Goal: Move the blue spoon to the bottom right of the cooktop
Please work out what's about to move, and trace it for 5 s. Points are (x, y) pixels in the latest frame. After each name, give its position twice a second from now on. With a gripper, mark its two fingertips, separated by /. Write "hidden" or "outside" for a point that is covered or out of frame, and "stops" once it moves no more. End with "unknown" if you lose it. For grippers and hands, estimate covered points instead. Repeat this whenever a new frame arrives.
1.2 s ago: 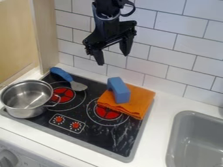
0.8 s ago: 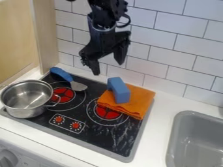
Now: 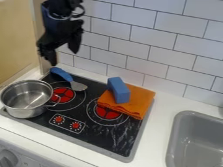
blue-handled spoon: (69, 79) (69, 79) (69, 79) (69, 79) (68, 79) (66, 81) (65, 76) (68, 67) (82, 67) (93, 83) (96, 104)
black robot gripper: (54, 66)/(75, 53) (46, 77)/(66, 66) (49, 80)/(68, 70) (52, 84)/(71, 75) (56, 86)/(72, 78) (61, 85)/(69, 81) (60, 81)/(67, 77) (63, 73)/(72, 69) (77, 73)/(85, 67) (87, 88)/(96, 82) (92, 108)/(100, 103)

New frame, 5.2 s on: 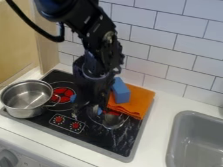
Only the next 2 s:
blue-handled spoon: (98, 112) (101, 117) (102, 123) (102, 126) (101, 128)
black robot gripper: (93, 116)/(102, 111) (97, 125)/(105, 118) (97, 130)/(105, 123) (93, 133)/(106, 121) (86, 135)/(106, 116)

